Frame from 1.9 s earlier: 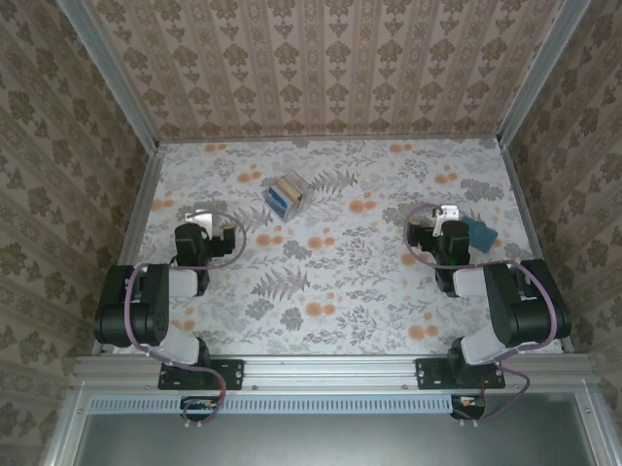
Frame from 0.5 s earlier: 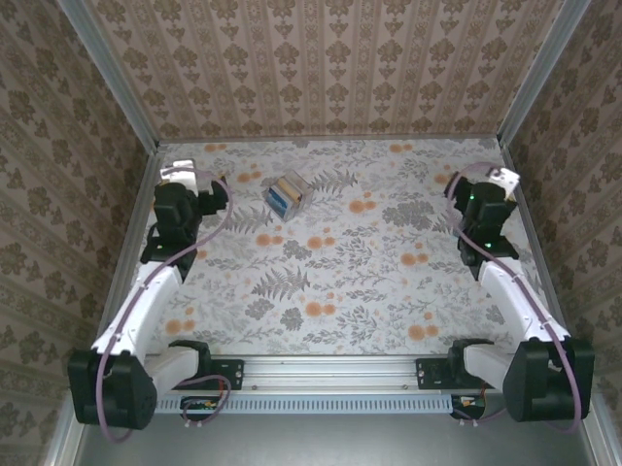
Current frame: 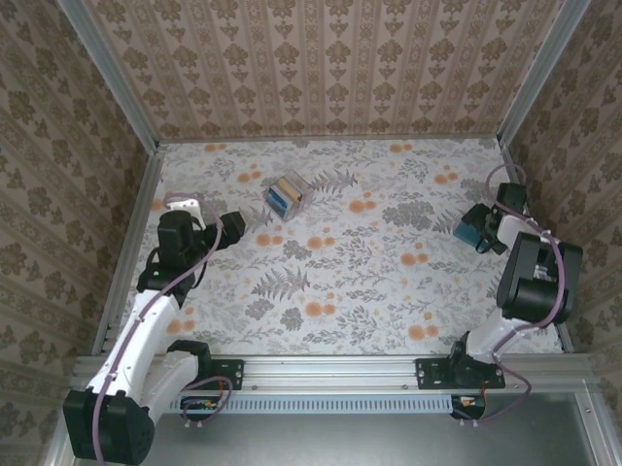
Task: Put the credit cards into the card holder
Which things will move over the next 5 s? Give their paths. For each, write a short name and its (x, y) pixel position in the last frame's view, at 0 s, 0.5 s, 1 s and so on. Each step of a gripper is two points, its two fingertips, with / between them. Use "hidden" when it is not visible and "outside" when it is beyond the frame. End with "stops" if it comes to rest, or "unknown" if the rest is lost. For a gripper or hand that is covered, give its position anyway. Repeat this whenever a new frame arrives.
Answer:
teal card holder: (472, 234) hidden (438, 236) (410, 238) (391, 240) (385, 244) (378, 243) (347, 257) (344, 260) (340, 263) (336, 268)
robot's left gripper: (204, 225)/(236, 216) (234, 234)/(265, 231) (260, 245)/(290, 246) (266, 249)/(294, 250) (280, 257)/(303, 256) (308, 257)/(327, 256) (311, 257)/(329, 256) (312, 267)/(328, 265) (329, 265)/(329, 265) stops
robot's right gripper: (471, 220)/(493, 240) (406, 232)/(430, 244) (432, 229)/(455, 244) (429, 233)/(436, 236) (381, 256)/(382, 257) (384, 239)/(402, 245) (377, 240)/(393, 243) (348, 252)/(358, 254) (338, 261)/(347, 264) stops

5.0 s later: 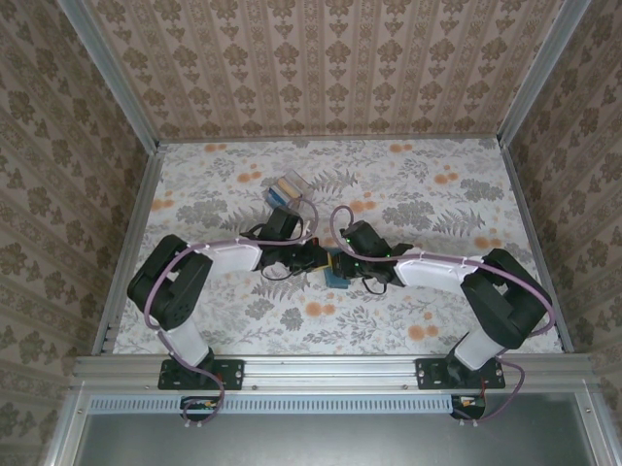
teal card holder: (336, 268) (334, 268) (336, 268) (335, 270) (333, 272) (329, 272) (325, 272) (320, 273) (344, 279) stops
robot's left gripper: (329, 264)/(329, 264) (327, 264)/(327, 264) (331, 263)/(331, 263) (329, 266)/(329, 266) (314, 269)/(327, 264) (311, 271)/(325, 264) (307, 267)/(322, 259) (307, 268)/(319, 262) (299, 266)/(305, 263) (300, 269)/(310, 266) (303, 271)/(314, 268)
robot's right gripper: (337, 264)/(345, 263) (358, 265)/(358, 265) (337, 269)/(347, 267) (356, 265)/(357, 265) (349, 263)/(350, 263) (335, 260)/(336, 260) (327, 258)/(327, 258) (324, 257)/(325, 257) (347, 256)/(359, 255) (353, 261)/(370, 262) (335, 273)/(352, 275)

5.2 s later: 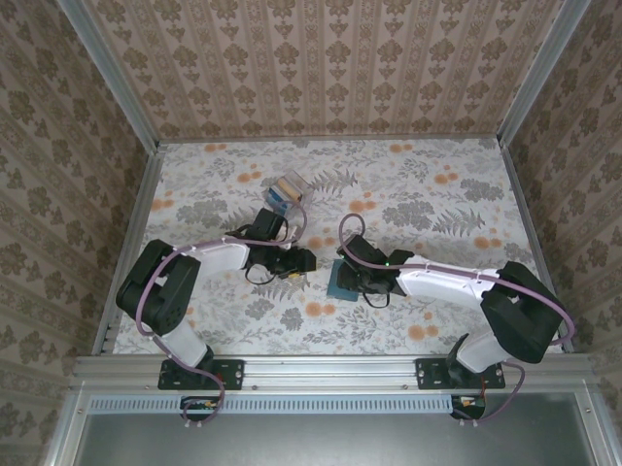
teal card holder: (343, 281) (343, 281) (338, 280) (338, 280) (338, 279) (338, 278) (337, 278) (339, 276) (331, 273) (321, 271) (316, 272)
robot's left gripper: (304, 272)/(315, 269) (314, 275)/(323, 272) (322, 280)/(325, 278) (322, 281)/(325, 280) (322, 281)/(324, 280) (322, 281)/(323, 281) (321, 281)/(323, 281) (322, 282)/(323, 281) (313, 280)/(318, 277) (289, 273)/(298, 265) (276, 259)/(289, 250)
robot's right gripper: (343, 278)/(356, 280) (350, 282)/(361, 285) (349, 281)/(356, 284) (349, 282)/(355, 284) (350, 282)/(353, 283) (349, 282)/(353, 283) (347, 278)/(354, 281) (342, 274)/(353, 278) (325, 267)/(335, 271) (304, 279)/(315, 281) (291, 277)/(306, 276)

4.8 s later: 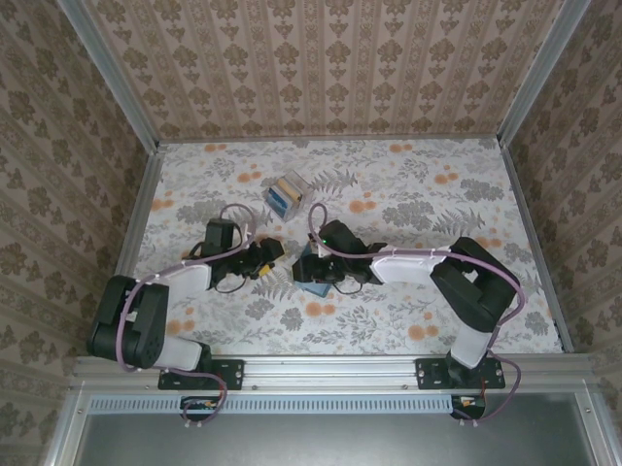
teal card holder: (317, 271) (316, 274) (316, 274) (317, 272) (318, 270) (325, 266) (330, 265) (332, 262) stops
robot's left gripper: (273, 264)/(285, 253) (289, 257)/(304, 252) (298, 262)/(309, 261) (291, 264)/(304, 260) (289, 255)/(303, 252) (297, 257)/(300, 257) (303, 270)/(303, 270) (307, 264)/(307, 264) (313, 264)/(313, 263) stops
robot's right gripper: (293, 275)/(307, 276) (295, 276)/(311, 273) (305, 279)/(321, 275) (313, 256)/(326, 256) (304, 243)/(314, 246) (310, 239)/(320, 243) (323, 252)/(340, 258) (335, 267)/(350, 272) (337, 268)/(349, 273) (341, 261)/(358, 266) (338, 265)/(355, 269)

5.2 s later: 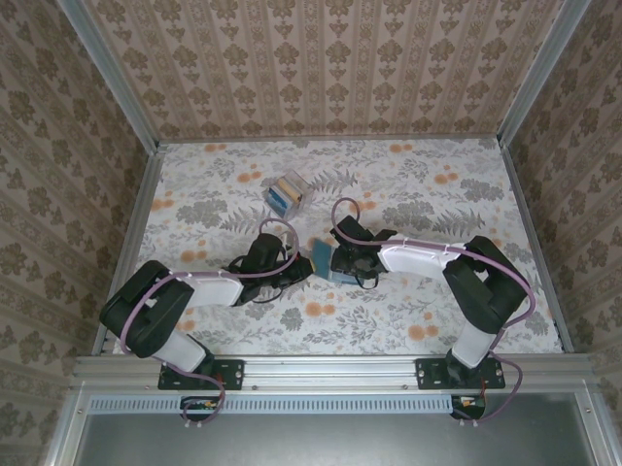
robot's left gripper: (313, 268)/(313, 268) (312, 269)/(312, 269) (313, 271)/(313, 270) (313, 272)/(313, 272) (313, 273)/(314, 273) (313, 273)/(314, 273) (312, 274)/(316, 272) (301, 274)/(315, 268) (307, 272)/(320, 267) stops
robot's right gripper: (339, 265)/(356, 268) (333, 262)/(337, 264) (316, 251)/(325, 256) (340, 248)/(358, 252) (346, 264)/(361, 267) (347, 263)/(356, 266) (340, 257)/(352, 261) (332, 253)/(343, 256) (332, 254)/(338, 256) stops

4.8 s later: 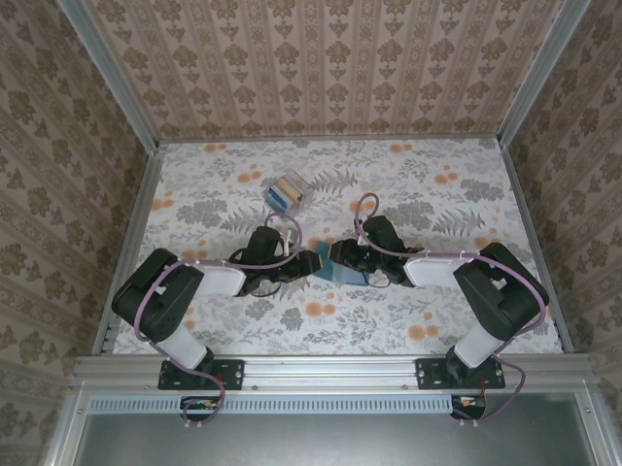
teal card holder: (340, 265) (340, 265) (342, 265) (345, 264) (347, 264) (350, 265) stops
robot's left gripper: (308, 269)/(321, 264) (308, 269)/(321, 264) (312, 268)/(319, 265) (313, 268)/(320, 265) (318, 269)/(322, 267) (323, 268)/(323, 268) stops
robot's right gripper: (330, 253)/(339, 256) (328, 251)/(334, 253) (326, 255)/(338, 259) (324, 256)/(340, 261) (327, 257)/(344, 261) (328, 256)/(348, 260) (331, 260)/(351, 264) (336, 261)/(351, 264) (338, 260)/(353, 263) (329, 257)/(347, 261) (330, 257)/(346, 261)

